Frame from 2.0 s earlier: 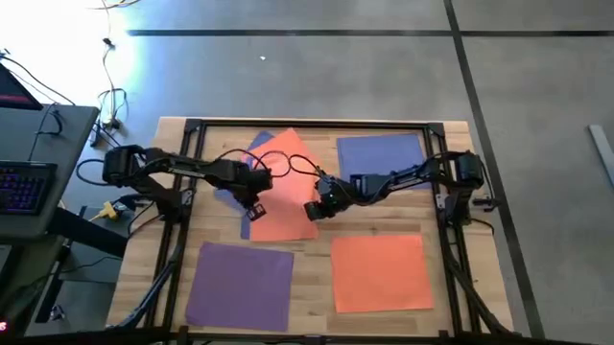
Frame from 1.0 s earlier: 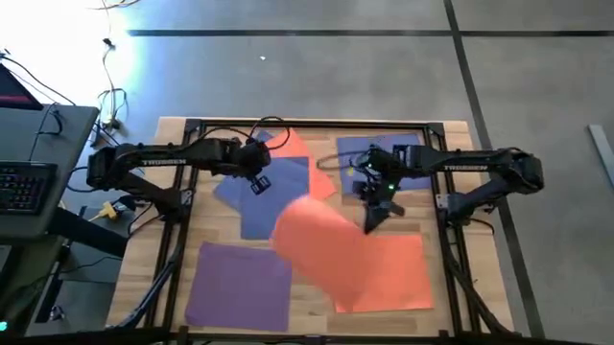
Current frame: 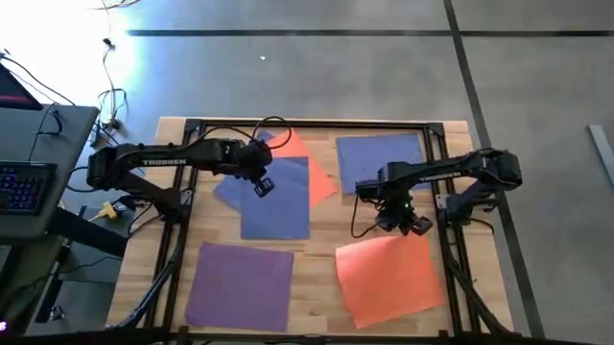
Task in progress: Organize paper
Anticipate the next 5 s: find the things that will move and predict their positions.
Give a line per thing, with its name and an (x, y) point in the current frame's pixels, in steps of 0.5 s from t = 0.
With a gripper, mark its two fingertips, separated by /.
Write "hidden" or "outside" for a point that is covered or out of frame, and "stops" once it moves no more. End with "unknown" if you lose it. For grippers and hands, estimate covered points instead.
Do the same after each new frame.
orange paper sheet: (390, 278) (394, 279) (387, 283) (390, 282) (395, 289) (379, 283) (382, 292) (384, 301) (387, 310) stops
right gripper: (401, 236)/(404, 236) (413, 240)/(415, 239) (393, 241)/(396, 240) (407, 240)/(410, 239) (393, 243)/(396, 242) (388, 240)/(390, 241) (386, 246)/(390, 247) (384, 252)/(389, 253) (382, 258)/(389, 259) (403, 306)/(414, 306) (420, 343)/(435, 343)

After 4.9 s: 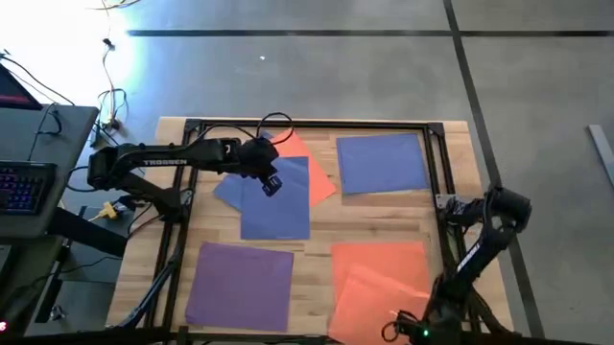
orange paper sheet: (387, 310) (387, 310) (386, 310) (386, 310) (386, 308) (376, 286) (367, 271) (364, 269) (361, 266) stops
orange paper sheet: (382, 280) (382, 280) (382, 280) (382, 280) (382, 280) (369, 259) (360, 244) (358, 242) stops
left gripper: (262, 186)/(266, 183) (262, 186)/(266, 183) (262, 186)/(266, 183) (262, 186)/(266, 183) (277, 196)/(281, 193) (286, 212)/(290, 210) (287, 217)/(291, 215) (288, 214)/(292, 213) (289, 212)/(293, 211) (300, 206)/(303, 204) (301, 204)/(305, 202)
right gripper: (420, 343)/(435, 343) outside outside (397, 340)/(410, 343) (387, 328)/(401, 335) (371, 297)/(383, 306) (365, 277)/(376, 286) (366, 268)/(377, 278) (366, 259)/(378, 270) (372, 282)/(387, 294) (376, 295)/(392, 305)

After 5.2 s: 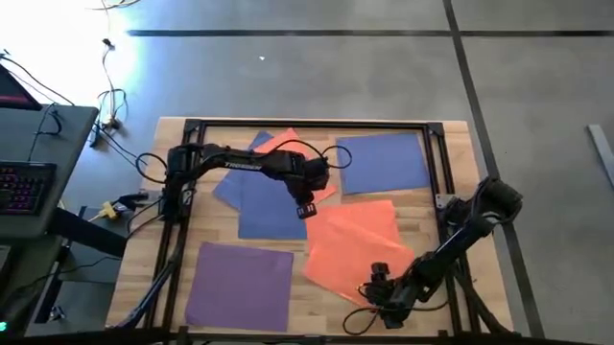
orange paper sheet: (360, 265) (363, 267) (357, 251) (350, 238) (342, 245) (354, 249) (357, 245) (356, 242) (355, 241) (357, 241) (364, 242)
left gripper: (298, 205)/(302, 203) (297, 207)/(300, 205) (291, 195)/(295, 193) (287, 184)/(290, 183) (285, 182)/(289, 180) (285, 182)/(289, 180) (277, 196)/(281, 194) (276, 211)/(279, 209) (284, 219)/(288, 218) stops
right gripper: (376, 293)/(391, 302) (382, 293)/(387, 297) (375, 263)/(378, 266) (370, 234)/(372, 237) (371, 224)/(373, 226) (369, 221)/(371, 223) (371, 219)/(373, 220) (370, 216)/(372, 218) (365, 212)/(367, 214) (364, 207)/(367, 209) (371, 210)/(374, 212)

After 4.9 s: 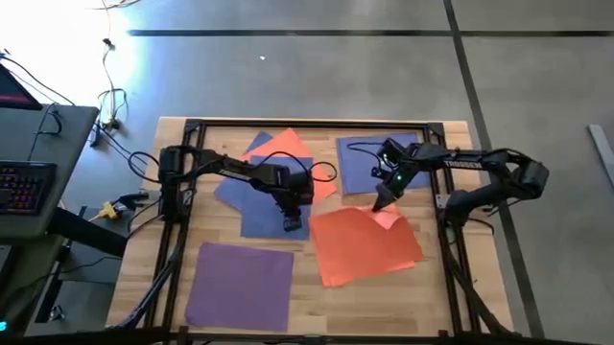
left gripper: (286, 218)/(290, 218) (286, 218)/(290, 218) (286, 218)/(290, 217) (287, 218)/(291, 217) (287, 218)/(291, 217) (285, 215)/(289, 213) (283, 212)/(287, 210) (282, 233)/(286, 232) (292, 236)/(296, 234) stops
right gripper: (371, 210)/(374, 212) (370, 209)/(373, 211) (369, 201)/(373, 213) (367, 194)/(372, 215) (366, 190)/(371, 214) (371, 184)/(375, 204) (378, 233)/(399, 237) (390, 217)/(404, 227) (390, 216)/(403, 226) (392, 221)/(404, 230) (395, 226)/(405, 234)

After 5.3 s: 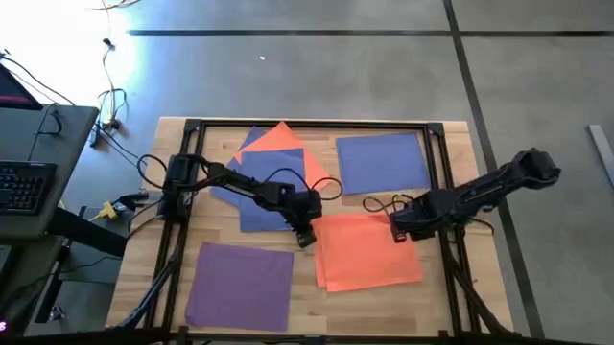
right gripper: (396, 229)/(406, 237) (390, 228)/(400, 236) (385, 227)/(395, 236) (373, 256)/(386, 264) (358, 283)/(375, 288) (352, 278)/(369, 283) (377, 268)/(390, 276) (393, 261)/(405, 271) stops

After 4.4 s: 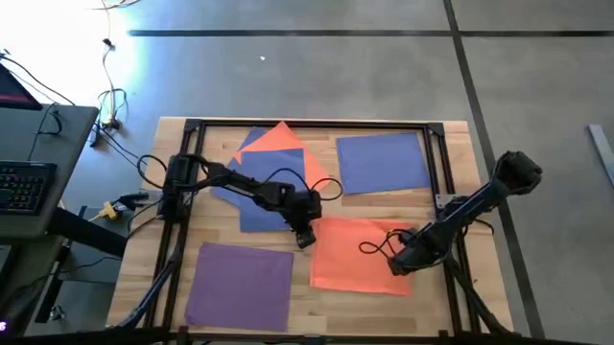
orange paper sheet: (363, 255) (361, 253) (361, 255) (361, 258) (365, 266) (376, 266) (385, 260) stops
orange paper sheet: (363, 254) (361, 253) (361, 255) (361, 258) (365, 266) (376, 266) (385, 260) stops
left gripper: (297, 234)/(301, 232) (297, 234)/(301, 232) (284, 227)/(288, 224) (268, 218)/(272, 215) (255, 211)/(259, 208) (254, 211)/(258, 208) (254, 211)/(258, 208) (250, 210)/(254, 207) (245, 211)/(249, 208) (240, 212)/(244, 209) (247, 203)/(250, 200)
right gripper: (393, 261)/(404, 270) (393, 261)/(403, 269) (383, 262)/(393, 270) (372, 264)/(380, 270) (369, 272)/(376, 277) (378, 275)/(384, 280) (384, 272)/(390, 277) (358, 242)/(369, 249) (331, 235)/(343, 237) (304, 227)/(318, 225) (307, 229)/(311, 228)

